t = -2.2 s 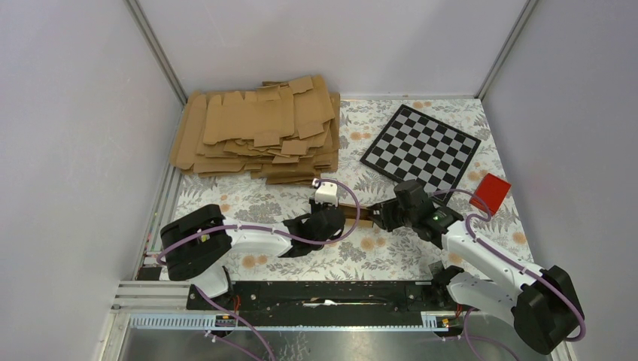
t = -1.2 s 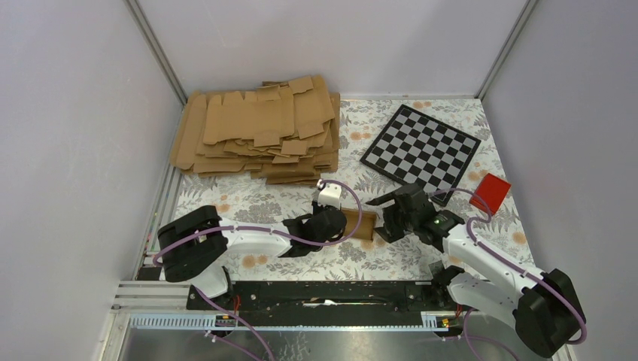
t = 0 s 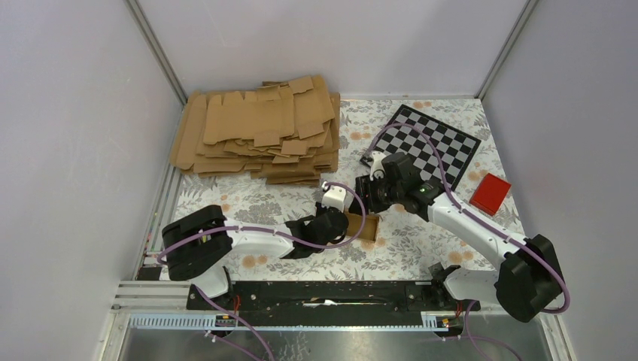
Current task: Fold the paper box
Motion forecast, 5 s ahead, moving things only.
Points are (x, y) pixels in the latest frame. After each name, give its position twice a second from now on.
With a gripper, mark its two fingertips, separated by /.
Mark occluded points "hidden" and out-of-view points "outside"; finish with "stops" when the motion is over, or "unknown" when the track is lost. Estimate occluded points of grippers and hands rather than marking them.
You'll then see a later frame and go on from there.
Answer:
robot's left gripper: (338, 213)/(338, 213) (337, 217)/(338, 217) (323, 218)/(336, 222) (310, 209)/(323, 210) (323, 206)/(335, 208) (334, 199)/(346, 202) (346, 206)/(350, 208) (352, 207)/(354, 207) (357, 203)/(359, 204) (342, 205)/(353, 210) (312, 185)/(333, 193)
robot's right gripper: (350, 210)/(361, 206) (353, 217)/(360, 215) (355, 222)/(362, 219) (354, 230)/(364, 227) (354, 226)/(369, 222) (365, 223)/(383, 226) (372, 235)/(380, 238) (373, 235)/(380, 238) (372, 235)/(378, 238) (371, 231)/(377, 233) (371, 229)/(378, 231)

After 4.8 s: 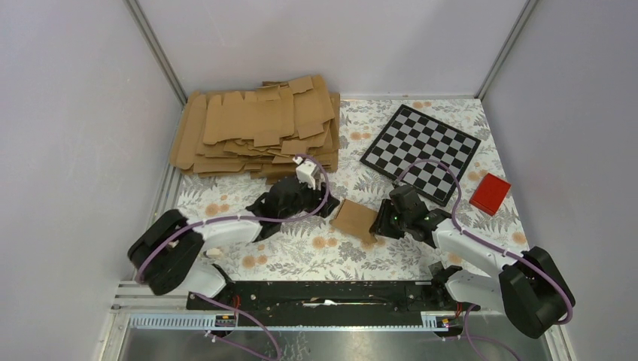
robot's left gripper: (324, 194)/(339, 200) (292, 187)/(316, 187) (302, 204)/(323, 205) (301, 210)/(322, 209) (303, 213)/(324, 211) (310, 221)/(330, 219) (312, 226)/(332, 224) (321, 220)/(336, 219) stops
robot's right gripper: (371, 229)/(377, 231) (367, 228)/(377, 230) (360, 231)/(372, 231) (363, 225)/(386, 225) (364, 205)/(387, 204) (356, 216)/(377, 214) (351, 227)/(370, 222) (356, 226)/(372, 221) (362, 209)/(374, 208) (365, 217)/(368, 217) (364, 214)/(365, 215)

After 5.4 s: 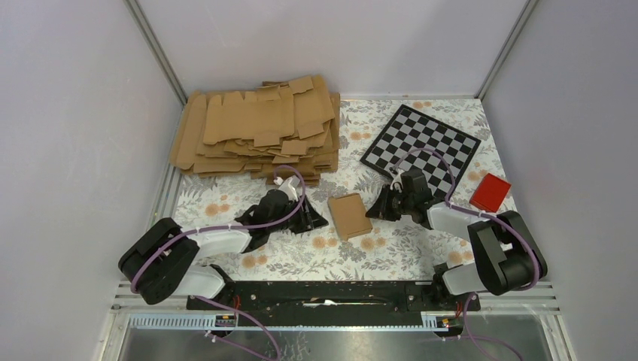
small brown cardboard box: (350, 215) (353, 211) (356, 206) (364, 197) (364, 199) (355, 208) (355, 209) (359, 212) (364, 221) (369, 229) (371, 234)
robot's left gripper: (321, 223)/(327, 222) (325, 230)/(326, 230) (350, 222)/(351, 222) (366, 222)/(367, 222) (359, 229)/(361, 229) (341, 217)/(344, 217) (341, 213)/(345, 214) (349, 215)/(353, 216) (348, 219)/(352, 220) stops
robot's right gripper: (367, 214)/(368, 214) (369, 215)/(369, 215) (370, 220)/(370, 220) (368, 215)/(368, 215) (375, 220)/(375, 220) (374, 221)/(374, 221) (371, 205)/(373, 205) (361, 212)/(366, 211) (362, 214)/(371, 213) (354, 221)/(369, 221) (361, 227)/(378, 228)

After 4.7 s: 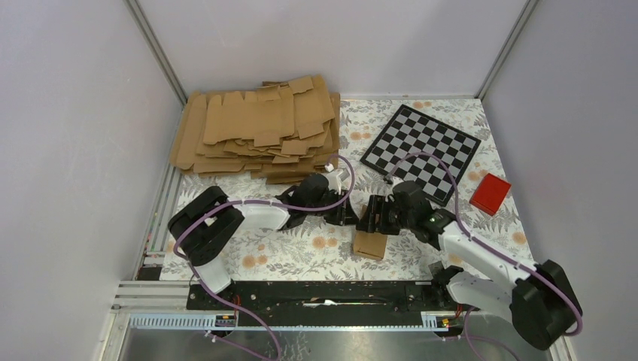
small brown cardboard box: (371, 233) (371, 234) (368, 234) (360, 231) (355, 229) (352, 228) stops
robot's left gripper: (356, 221)/(360, 222) (346, 218)/(350, 218) (343, 226)/(347, 226) (337, 227)/(341, 226) (345, 227)/(346, 227) (343, 228)/(343, 228) (329, 231)/(330, 231) (320, 229)/(321, 229) (303, 223)/(305, 222) (290, 221)/(293, 220) (297, 228)/(307, 224)
robot's right gripper: (356, 227)/(371, 228) (370, 227)/(390, 231) (384, 241)/(389, 243) (369, 236)/(373, 238) (366, 233)/(369, 235) (365, 232)/(368, 233) (365, 231)/(367, 231) (364, 226)/(366, 227) (352, 216)/(356, 217) (347, 207)/(362, 210) (357, 216)/(367, 218)

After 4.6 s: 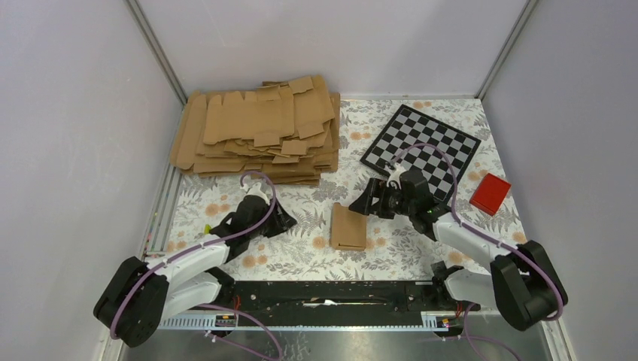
robot's left gripper: (287, 224)/(295, 221) (300, 229)/(310, 226) (304, 231)/(314, 228) (312, 231)/(321, 229) (329, 230)/(337, 229) (348, 227)/(356, 228) (339, 225)/(347, 225) (337, 225)/(341, 225) (339, 227)/(341, 227) (340, 227)/(342, 227) (330, 228)/(332, 228)
robot's right gripper: (350, 207)/(366, 209) (360, 219)/(366, 220) (365, 227)/(368, 227) (366, 227)/(367, 228) (372, 233)/(372, 233) (373, 232)/(373, 232) (376, 227)/(380, 227) (373, 228)/(377, 229) (367, 226)/(373, 227) (359, 227)/(373, 231) (362, 227)/(370, 229)

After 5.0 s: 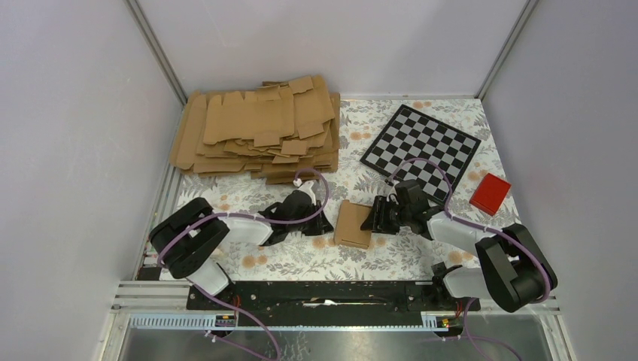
small brown cardboard box: (354, 224) (355, 222) (352, 219) (347, 216) (346, 215) (346, 215) (345, 215) (344, 214) (340, 213) (342, 212) (349, 211)
robot's left gripper: (330, 228)/(332, 228) (320, 226)/(320, 226) (309, 215)/(309, 215) (301, 213)/(301, 213) (300, 217)/(301, 217) (307, 215)/(307, 215) (313, 219)/(313, 219) (315, 220)/(315, 220) (322, 220)/(322, 220) (330, 216)/(330, 216) (339, 218)/(339, 218)
robot's right gripper: (362, 227)/(370, 229) (362, 224)/(372, 226) (362, 224)/(372, 225) (352, 212)/(368, 213) (364, 216)/(385, 218) (367, 226)/(385, 228) (364, 218)/(372, 219) (360, 220)/(363, 220) (357, 217)/(358, 217) (359, 215)/(359, 215) (365, 212)/(365, 212)

